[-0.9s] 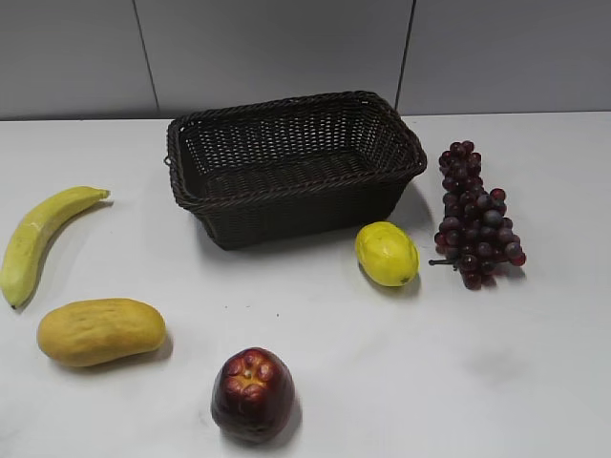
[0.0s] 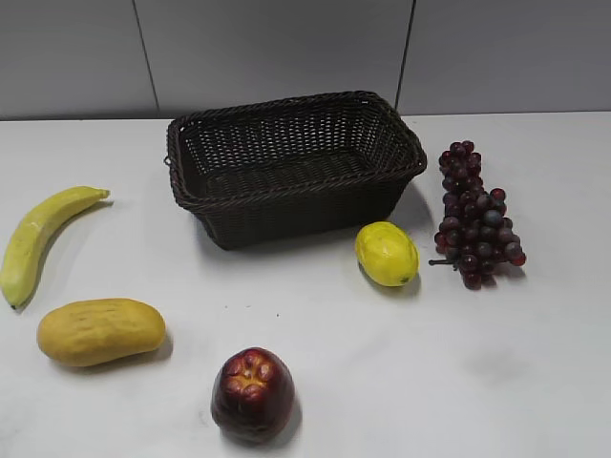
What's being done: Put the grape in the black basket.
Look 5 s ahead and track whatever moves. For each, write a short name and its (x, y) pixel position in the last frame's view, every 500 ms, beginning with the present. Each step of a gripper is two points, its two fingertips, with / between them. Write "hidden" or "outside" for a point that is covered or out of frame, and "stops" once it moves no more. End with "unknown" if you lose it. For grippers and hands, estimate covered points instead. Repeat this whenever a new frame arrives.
bunch of dark red grapes: (476, 217) (476, 217) (476, 217) (477, 217) (477, 217) (497, 196) (525, 94) (410, 52) (310, 69) (278, 139) (264, 155)
robot's right gripper: outside (573, 181)/outside (468, 168)/(531, 163) (448, 205)/(502, 201) (445, 236)/(488, 232) (470, 217)/(495, 214) (518, 71)/(546, 63) outside (280, 63)/(296, 43) (264, 124)/(278, 102) (270, 121)/(302, 76)

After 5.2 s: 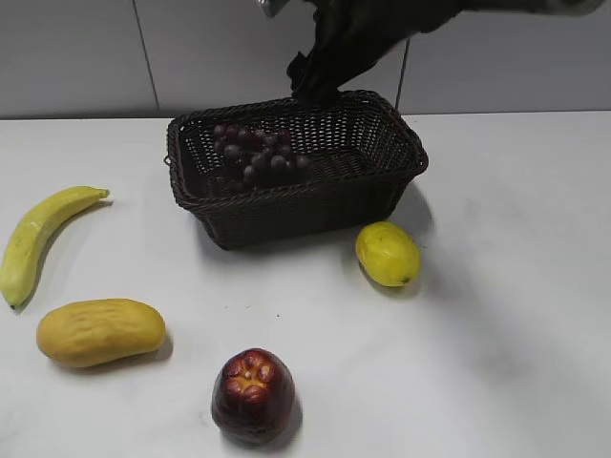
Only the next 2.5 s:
robot's right gripper: (281, 88)/(320, 45) (450, 119)/(504, 105) (548, 136)/(608, 134) outside outside outside

